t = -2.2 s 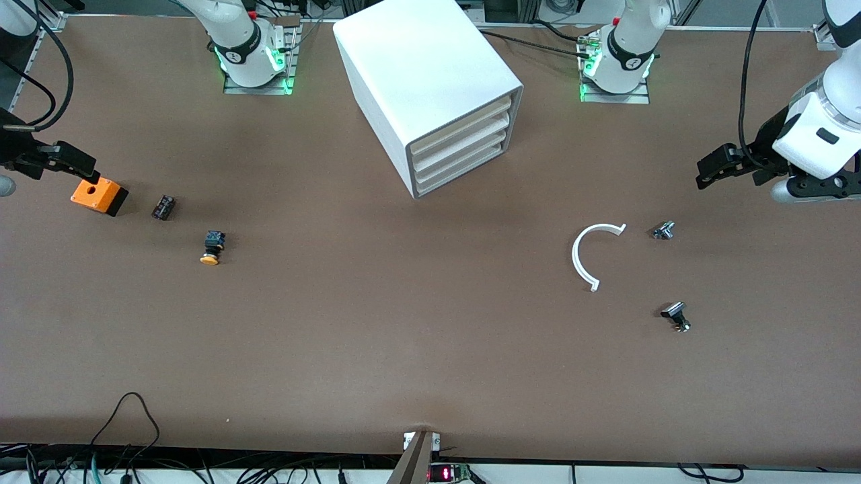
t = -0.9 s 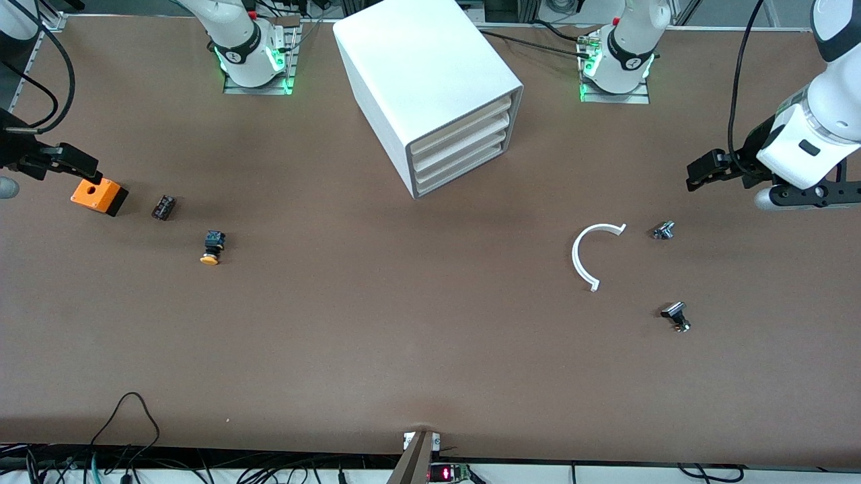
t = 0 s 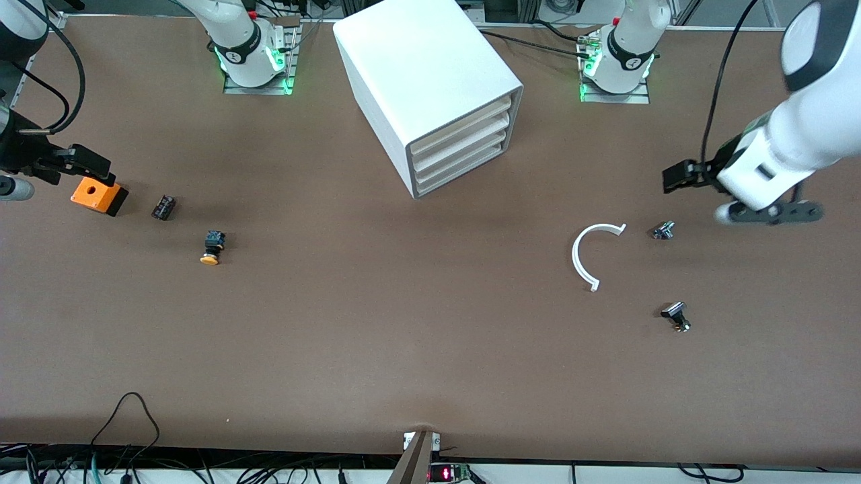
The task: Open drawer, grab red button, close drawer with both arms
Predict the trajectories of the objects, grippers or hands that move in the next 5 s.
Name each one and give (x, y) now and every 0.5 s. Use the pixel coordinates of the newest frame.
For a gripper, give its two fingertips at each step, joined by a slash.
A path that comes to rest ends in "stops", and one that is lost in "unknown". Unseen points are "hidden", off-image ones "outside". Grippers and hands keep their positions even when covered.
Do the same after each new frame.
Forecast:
white drawer: (439, 109) (439, 109) (439, 109) (439, 109) (439, 109) (447, 119) (488, 171) stops
robot's left gripper: (664, 189)/(714, 188) (608, 187)/(645, 191) (525, 178)/(550, 178) (484, 158)/(504, 160) (460, 138)/(481, 141) (461, 140)/(472, 142) (512, 199)/(518, 200) (519, 210)/(539, 215) (598, 239)/(632, 253) (681, 194)/(731, 209) (694, 194)/(745, 204)
robot's right gripper: (60, 180)/(111, 182) (68, 181)/(119, 182) (105, 186)/(156, 180) (175, 201)/(222, 182) (266, 220)/(302, 183) (387, 214)/(405, 173) (393, 217)/(409, 175) (436, 212)/(446, 171) (456, 202)/(452, 167) (469, 198)/(462, 164) (473, 201)/(466, 168)

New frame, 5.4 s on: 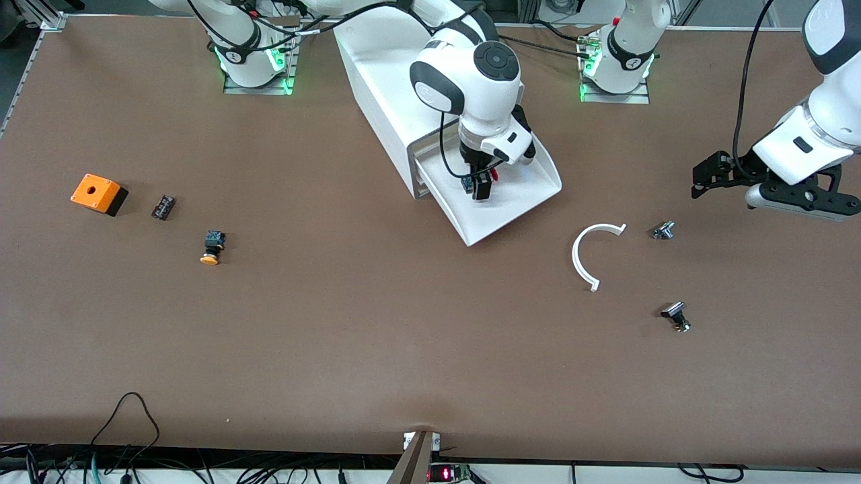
white drawer: (487, 172) (487, 172) (487, 172) (487, 172) (487, 172) (487, 172) (487, 172) (487, 172) (481, 167) (463, 144) (439, 109)
red push button: (480, 177) (480, 177) (480, 177) (479, 179) (476, 185) (476, 182) (413, 220) (330, 247) (276, 258) (267, 257) (270, 249)
robot's left gripper: (694, 195)/(745, 204) (686, 190)/(737, 199) (686, 188)/(736, 196) (689, 188)/(740, 196) (686, 188)/(738, 196) (642, 216)/(690, 222) (599, 249)/(642, 251) (538, 248)/(572, 242) (511, 230)/(543, 220) (484, 203)/(515, 191) (462, 168)/(494, 159)
robot's right gripper: (475, 197)/(468, 164) (471, 197)/(463, 164) (469, 192)/(465, 172) (472, 190)/(469, 174) (469, 192)/(467, 177) (478, 179)/(479, 163) (419, 214)/(428, 199) (306, 242)/(323, 231) (251, 249)/(268, 244) (251, 251)/(267, 246) (240, 248)/(271, 242)

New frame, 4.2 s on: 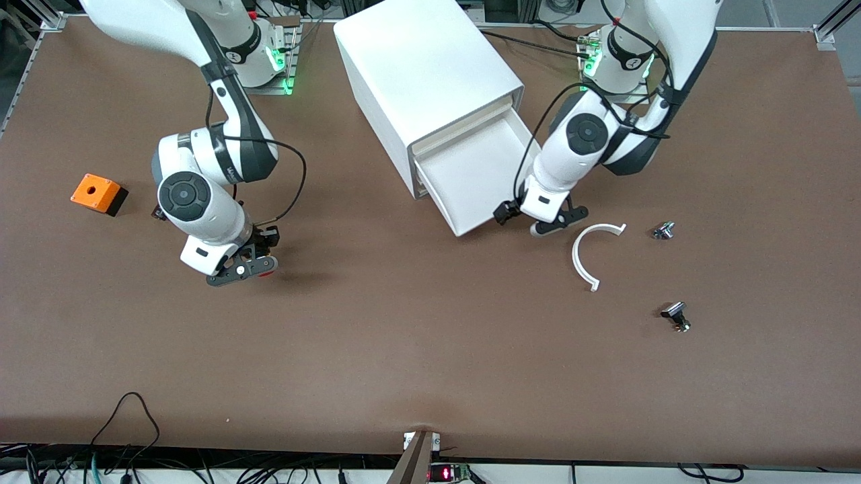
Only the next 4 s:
white drawer: (476, 163) (451, 126) (439, 109) stops
robot's left gripper: (499, 220)/(530, 208) (470, 182)/(502, 173) (459, 164)/(491, 155) (460, 166)/(492, 156) (533, 227)/(568, 220) (621, 227)/(666, 227) (713, 200)/(767, 202) (722, 196)/(773, 197) (712, 193)/(763, 195)
robot's right gripper: (247, 255)/(264, 250) (251, 248)/(269, 243) (230, 244)/(268, 239) (201, 230)/(245, 227) (135, 229)/(182, 232) (50, 211)/(99, 222) (7, 192)/(59, 201) (70, 188)/(120, 196) (60, 186)/(112, 192)

